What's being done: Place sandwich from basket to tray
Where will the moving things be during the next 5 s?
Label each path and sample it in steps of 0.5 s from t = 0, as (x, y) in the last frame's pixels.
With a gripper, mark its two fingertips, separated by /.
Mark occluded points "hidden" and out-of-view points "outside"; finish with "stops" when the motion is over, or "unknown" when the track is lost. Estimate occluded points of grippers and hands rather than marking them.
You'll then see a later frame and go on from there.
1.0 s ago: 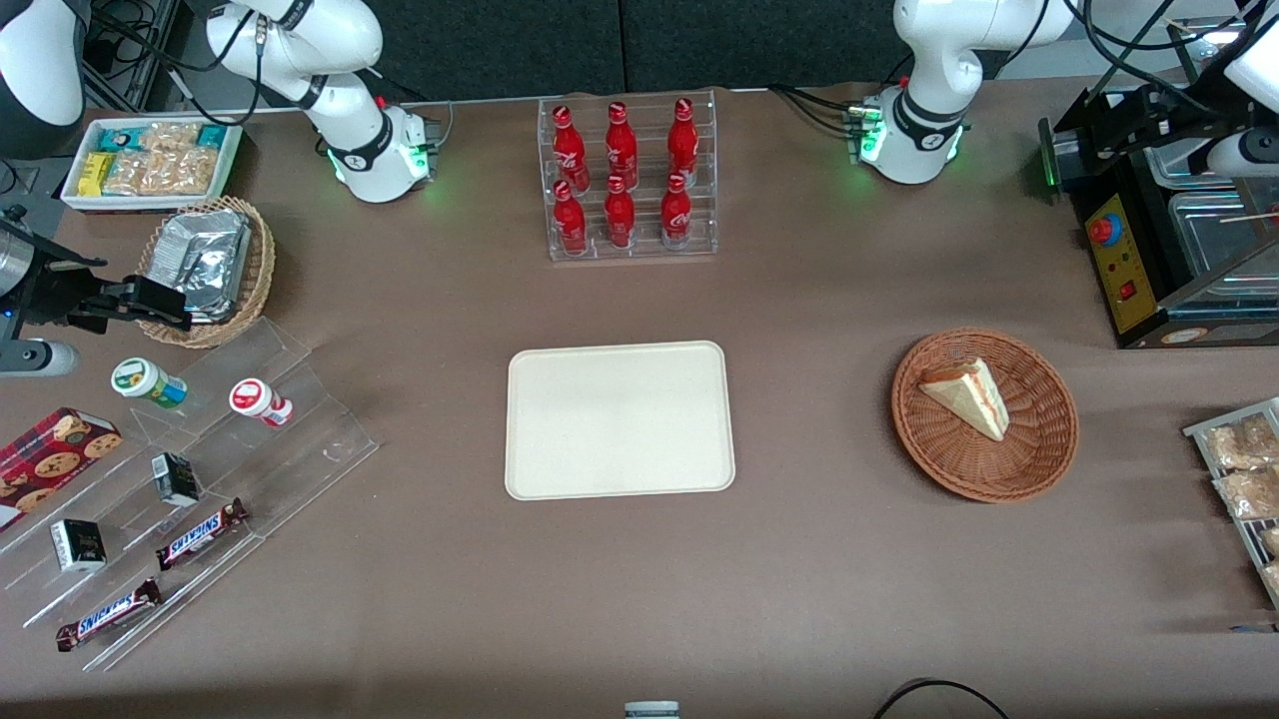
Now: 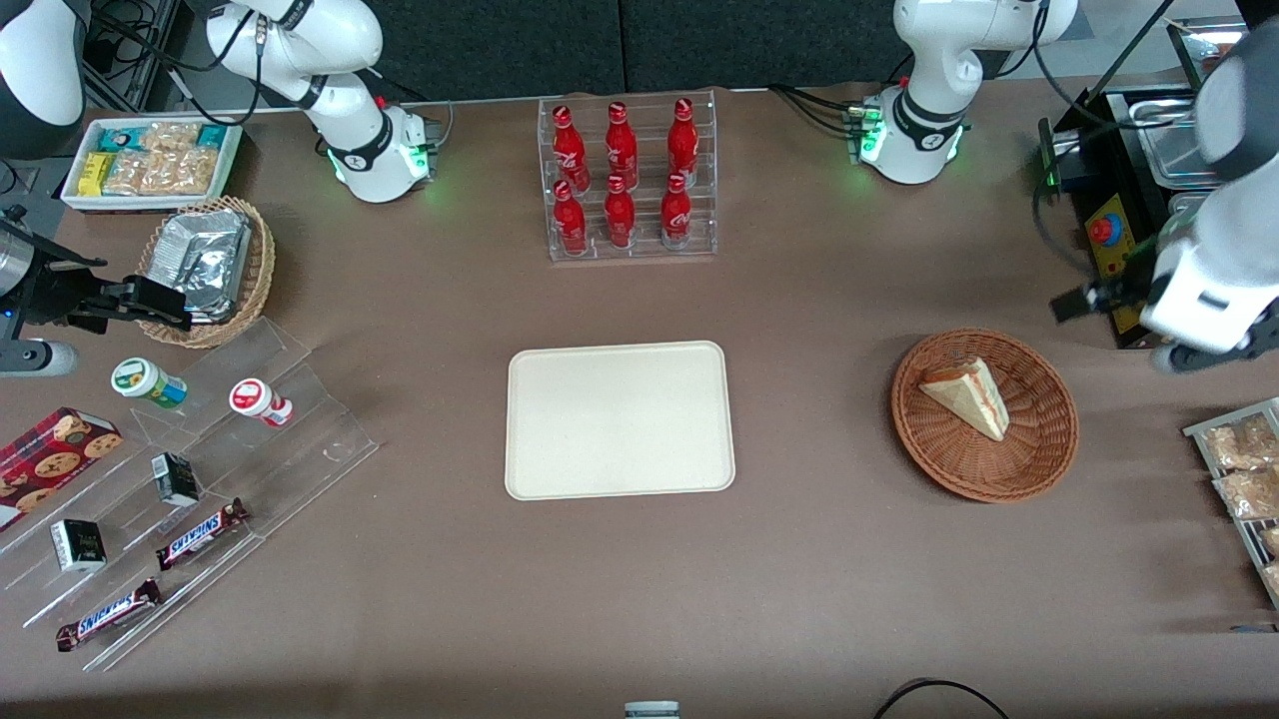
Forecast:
triangular sandwich: (969, 395) (969, 395) (969, 395) (969, 395) (969, 395) (969, 395) (966, 392) (957, 350) (840, 374) (728, 403) (693, 408)
gripper: (1062, 314)/(1138, 290) (1006, 390)/(1056, 353) (988, 400)/(1024, 359) (975, 402)/(1002, 360) (965, 406)/(987, 364) (961, 404)/(973, 377) (961, 389)/(966, 380) (955, 332)/(962, 324) (815, 341)/(825, 336) (705, 376)/(714, 372) (654, 382)/(663, 380)

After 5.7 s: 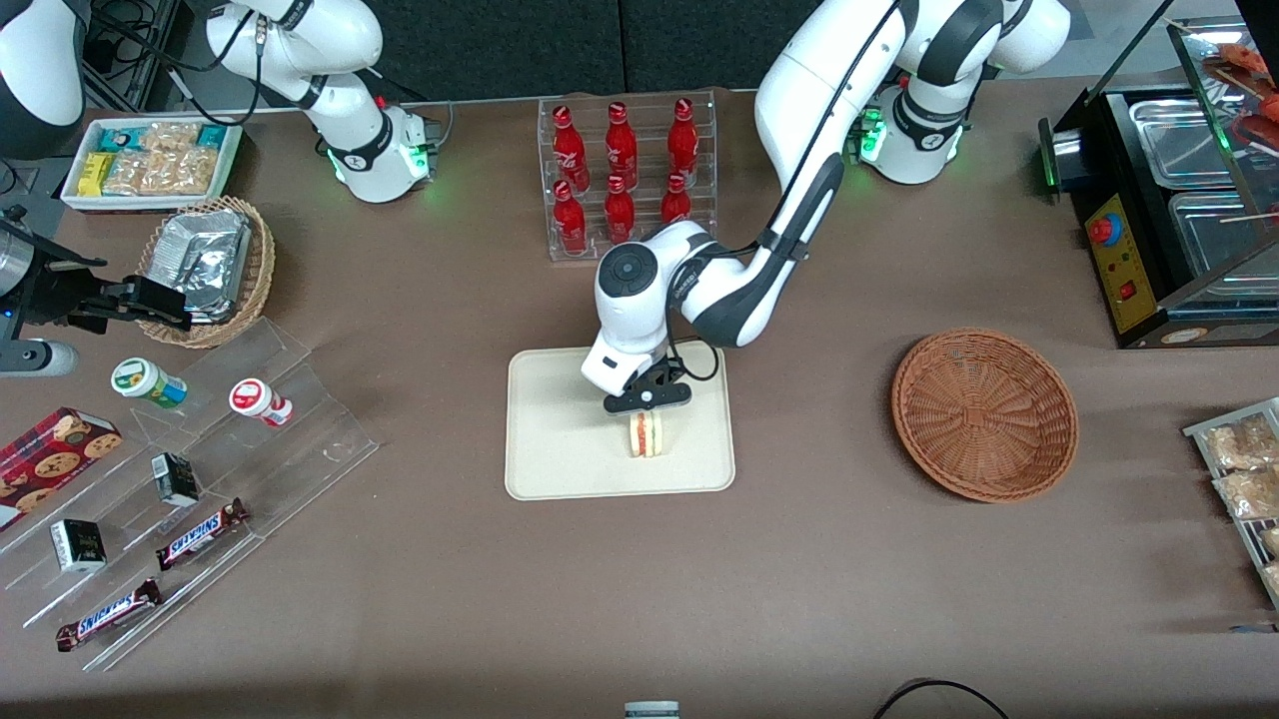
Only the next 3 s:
gripper: (641, 398)/(649, 396) (643, 401)/(652, 399) (635, 399)/(671, 391) (658, 379)/(717, 359) (793, 343)/(858, 308) (972, 254)/(1052, 226) (1122, 179)/(1205, 167)

